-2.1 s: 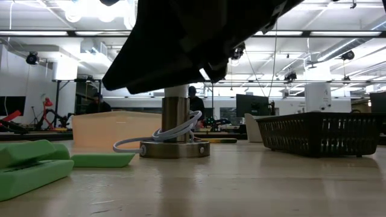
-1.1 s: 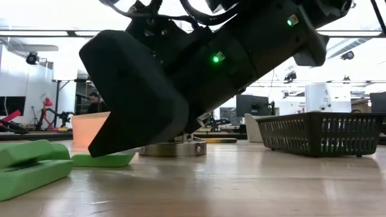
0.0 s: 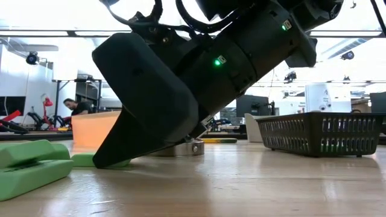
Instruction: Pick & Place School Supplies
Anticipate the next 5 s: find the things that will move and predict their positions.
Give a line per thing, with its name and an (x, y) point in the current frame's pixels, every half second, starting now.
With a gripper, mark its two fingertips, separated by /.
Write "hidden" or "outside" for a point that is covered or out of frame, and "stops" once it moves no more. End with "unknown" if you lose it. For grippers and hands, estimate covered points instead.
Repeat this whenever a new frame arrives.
green eraser: (101, 160) (101, 122) (100, 85) (99, 47) hidden (253, 2) (291, 49) (297, 101) hidden hidden hidden
metal lamp with white bulb: (171, 96) (172, 93) (172, 89) (173, 86) (183, 88) stops
robot's right gripper: (99, 173)/(117, 167) (103, 171)/(112, 168) (100, 152)/(108, 150) (98, 43)/(107, 49) outside outside/(260, 3) (289, 50)/(295, 53) (294, 101)/(301, 103) (293, 131)/(301, 133) (295, 133)/(306, 135) (284, 117)/(297, 121)

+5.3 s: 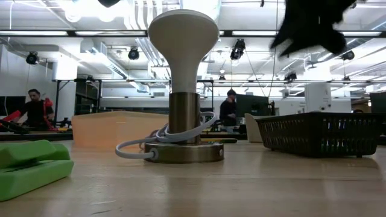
metal lamp with white bulb: (183, 88) (183, 88) (183, 88) (183, 88) (183, 88) (179, 92) (171, 97) stops
robot's right gripper: (270, 50)/(276, 57) outside outside/(273, 3) (196, 75)/(207, 83) (185, 140)/(202, 140) (185, 156)/(202, 153) (179, 151)/(192, 147) (178, 133)/(191, 131) (227, 1)/(235, 6) outside outside

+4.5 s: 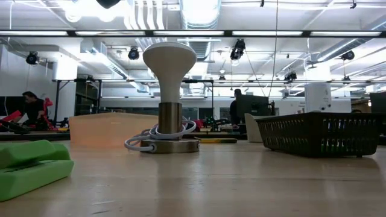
robot's left gripper: outside outside outside outside outside outside (88, 15)/outside (68, 67)/(57, 55) (37, 90)/(11, 80) (25, 129)/outside (29, 146)/(3, 144)
robot's right gripper: outside outside outside/(254, 11) outside outside stops

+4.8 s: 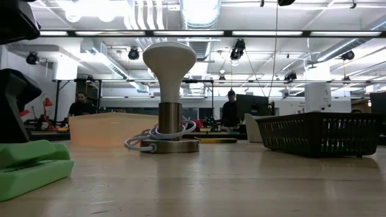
green eraser: (43, 154) (51, 157) (55, 160) (57, 159) (61, 159) (68, 131) (74, 90) hidden hidden hidden hidden
robot's left gripper: (24, 141)/outside (39, 150)/(20, 150) (42, 148)/(29, 149) (46, 154)/(30, 156) (50, 157)/(38, 159) (54, 140)/(47, 139) (78, 41)/(72, 31) outside outside outside outside

